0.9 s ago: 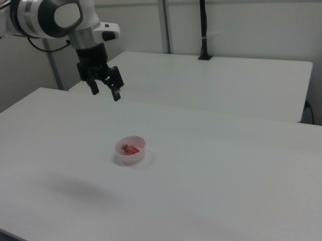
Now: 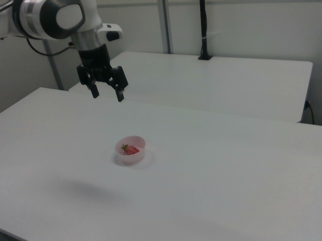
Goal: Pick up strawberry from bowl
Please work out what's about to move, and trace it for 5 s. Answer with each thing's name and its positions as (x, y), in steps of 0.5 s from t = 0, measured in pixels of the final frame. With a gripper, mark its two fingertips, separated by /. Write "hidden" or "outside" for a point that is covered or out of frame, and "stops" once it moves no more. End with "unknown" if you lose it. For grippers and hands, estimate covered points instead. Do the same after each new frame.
red strawberry: (130, 150) (130, 150) (130, 150) (130, 150) (131, 151) (135, 149) (141, 147) (142, 146) (144, 146) (145, 147) (146, 148)
pink bowl: (130, 149) (130, 149) (130, 149) (130, 149) (131, 150) (133, 150) (135, 150) (137, 149) stops
gripper: (121, 100)/(98, 97) (140, 119)/(115, 118) (145, 135)/(124, 133) (140, 146)/(126, 139) (135, 157)/(127, 146) (134, 160)/(130, 153) (135, 155)/(133, 151) (134, 150)/(132, 147) (137, 151)/(135, 148) (141, 152)/(137, 145) (146, 152)/(141, 145)

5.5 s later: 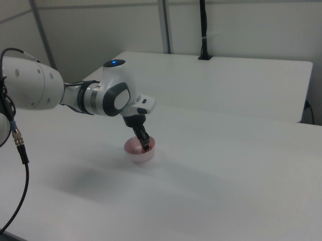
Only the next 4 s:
red strawberry: (147, 150) (149, 150) (150, 151) (151, 152) (151, 145) (155, 143) (175, 173) (184, 187) (193, 201)
pink bowl: (140, 149) (143, 150) (146, 151) (149, 152) stops
gripper: (147, 149)/(145, 147) (151, 153)/(144, 146) (152, 159)/(144, 152) (152, 157)/(147, 153) (154, 155)/(149, 151) (155, 148)/(148, 145) (183, 181)/(173, 179) (199, 204)/(186, 199) (188, 166)/(167, 158)

